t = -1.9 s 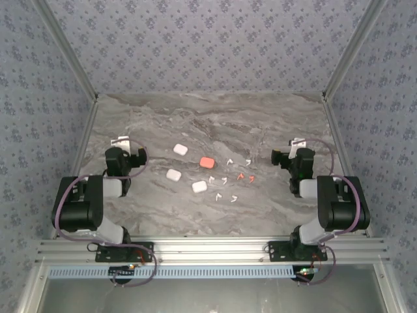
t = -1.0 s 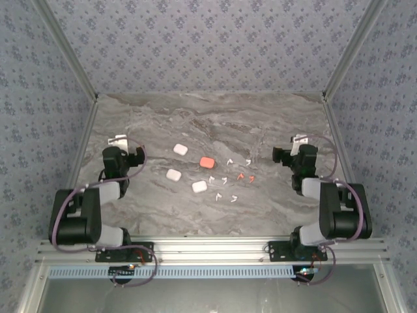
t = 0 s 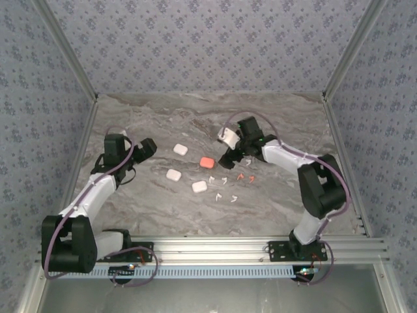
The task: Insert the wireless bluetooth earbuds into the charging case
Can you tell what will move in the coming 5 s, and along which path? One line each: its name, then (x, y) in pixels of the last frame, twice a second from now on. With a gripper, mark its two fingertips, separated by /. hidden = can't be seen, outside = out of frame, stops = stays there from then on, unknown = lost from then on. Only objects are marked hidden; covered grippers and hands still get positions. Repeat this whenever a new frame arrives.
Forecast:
orange charging case: (207, 162) (207, 162) (208, 159) (209, 156) (209, 147) (209, 141) (209, 140) (208, 136) (207, 133) stops
robot's left gripper: (135, 155)/(152, 144) (136, 156)/(153, 145) (136, 156)/(153, 145) (138, 155)/(155, 144) (171, 145)/(182, 139) (199, 144)/(206, 142) (205, 144)/(208, 143) (206, 138)/(208, 138) (204, 136)/(206, 137) stops
robot's right gripper: (221, 159)/(231, 142) (207, 170)/(212, 151) (209, 171)/(211, 156) (210, 165)/(211, 157) (212, 149)/(214, 140) (209, 147)/(212, 138) (208, 146)/(211, 137) (211, 150)/(220, 129) (219, 134)/(231, 119) (213, 132)/(225, 119) (213, 127)/(225, 115)

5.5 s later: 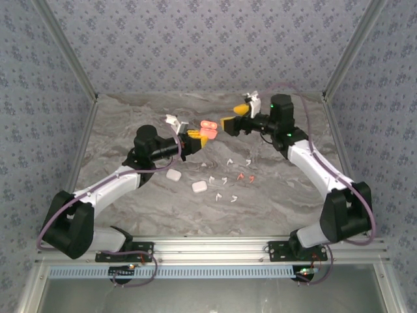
orange charging case: (208, 130) (205, 132) (204, 133) (204, 134) (205, 135) (205, 135) (210, 136) (215, 136) stops
orange earbud: (251, 179) (251, 179) (251, 179) (251, 179) hidden hidden hidden (223, 132) (223, 133) (222, 135) (222, 136)
robot's left gripper: (205, 136)/(206, 137) (201, 138)/(202, 140) (200, 138)/(201, 141) (200, 140)/(202, 142) (200, 141)/(202, 143) (201, 141)/(202, 143) (209, 141)/(211, 144) (214, 141)/(215, 144) stops
robot's right gripper: (221, 120)/(234, 110) (244, 142)/(258, 142) (250, 175)/(261, 176) (249, 176)/(257, 177) (249, 177)/(254, 177) (249, 167)/(253, 168) (242, 135)/(246, 134) (228, 128)/(231, 126) (224, 132)/(227, 129) (223, 136)/(227, 133) (228, 133)/(238, 127)

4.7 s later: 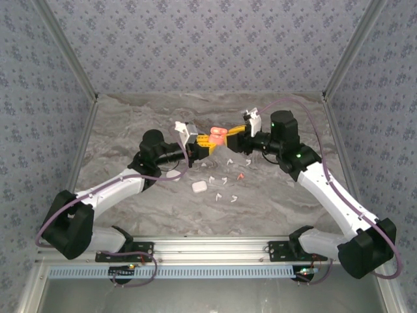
orange charging case: (218, 136) (216, 135) (210, 139) (207, 142) (207, 142) (207, 142) (208, 142) stops
orange earbud: (222, 136) (220, 136) (214, 139) (211, 142) (211, 142) (211, 142) (212, 142) (214, 143) hidden hidden hidden
orange earbud: (240, 176) (240, 176) hidden hidden (240, 176) (240, 176) hidden (216, 134) (208, 138) (206, 141) (207, 142)
robot's left gripper: (214, 141)/(215, 144) (214, 141)/(215, 144) (204, 145)/(205, 148) (203, 147)/(204, 150) (203, 147)/(204, 150) (203, 148)/(204, 150) (204, 149)/(206, 151) stops
robot's right gripper: (223, 137)/(229, 133) (237, 132)/(249, 127) (241, 170)/(253, 171) (239, 174)/(247, 174) (239, 174)/(245, 174) (238, 174)/(241, 173) (247, 143)/(250, 142) (221, 130)/(224, 127) (209, 138)/(211, 134) (207, 141)/(209, 137) (207, 144)/(211, 136)

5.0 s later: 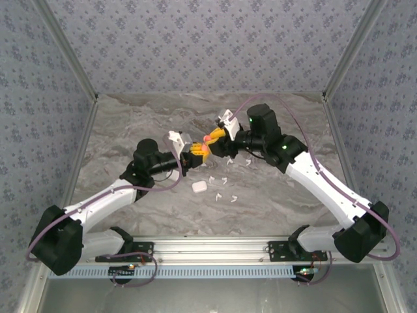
orange charging case: (210, 144) (210, 144) (210, 144) (211, 144) (211, 144) (211, 144) (211, 143) (211, 144) (210, 146) (209, 158) (208, 164)
robot's left gripper: (207, 149)/(208, 152) (207, 149)/(208, 152) (207, 149)/(208, 152) (207, 149)/(208, 152) (207, 150)/(208, 152) (207, 149)/(208, 152) (207, 149)/(208, 152) (207, 148)/(208, 150) (207, 148)/(208, 151) (205, 165)/(207, 166) (205, 168)/(207, 168)
robot's right gripper: (207, 144)/(211, 136) (217, 136)/(230, 123) (205, 148)/(215, 139) (209, 150)/(217, 138) (211, 155)/(220, 143) (213, 155)/(221, 142) (209, 153)/(218, 141) (211, 154)/(218, 140) (216, 149)/(228, 137) (236, 140)/(256, 136) (239, 145)/(259, 142)

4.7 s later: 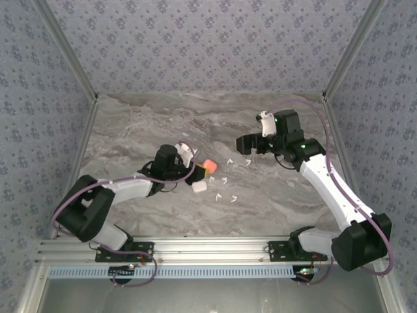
white charging case: (199, 186) (199, 186) (199, 186) (199, 186) (199, 186) (199, 186) (199, 188) (203, 170) (205, 155) (205, 143) (207, 142)
robot's left gripper: (206, 170)/(207, 171) (205, 165)/(207, 165) (196, 162)/(203, 162) (165, 138)/(183, 140) (130, 146)/(151, 139) (126, 151)/(146, 143) (124, 153)/(145, 145) (132, 153)/(152, 147) (178, 143)/(189, 147) (196, 145)/(204, 149) (201, 145)/(204, 147)
robot's right gripper: (238, 142)/(258, 139) (240, 146)/(260, 144) (243, 149)/(264, 147) (243, 150)/(263, 143) (218, 185)/(225, 161) (203, 194)/(199, 174) (205, 194)/(202, 182) (207, 181)/(207, 171) (214, 152)/(217, 141) (208, 151)/(210, 140) (206, 152)/(208, 140)

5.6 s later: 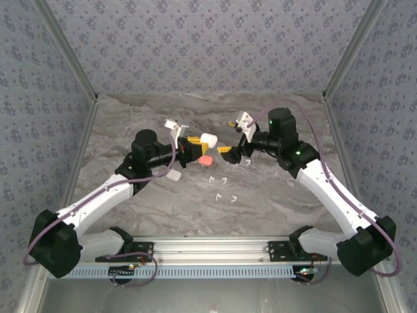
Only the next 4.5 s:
white earbud: (248, 162) (248, 162) (248, 162) (248, 162) (248, 162) (248, 162) (248, 162) (248, 161) hidden (232, 134)
robot's right gripper: (218, 148)/(229, 125) (217, 140)/(227, 122) (215, 134)/(224, 120) (217, 126)/(227, 115) (238, 130)/(250, 125) (249, 155)/(258, 156) (245, 160)/(253, 160) (246, 161)/(251, 161) (246, 151)/(250, 151) (241, 134)/(245, 130)

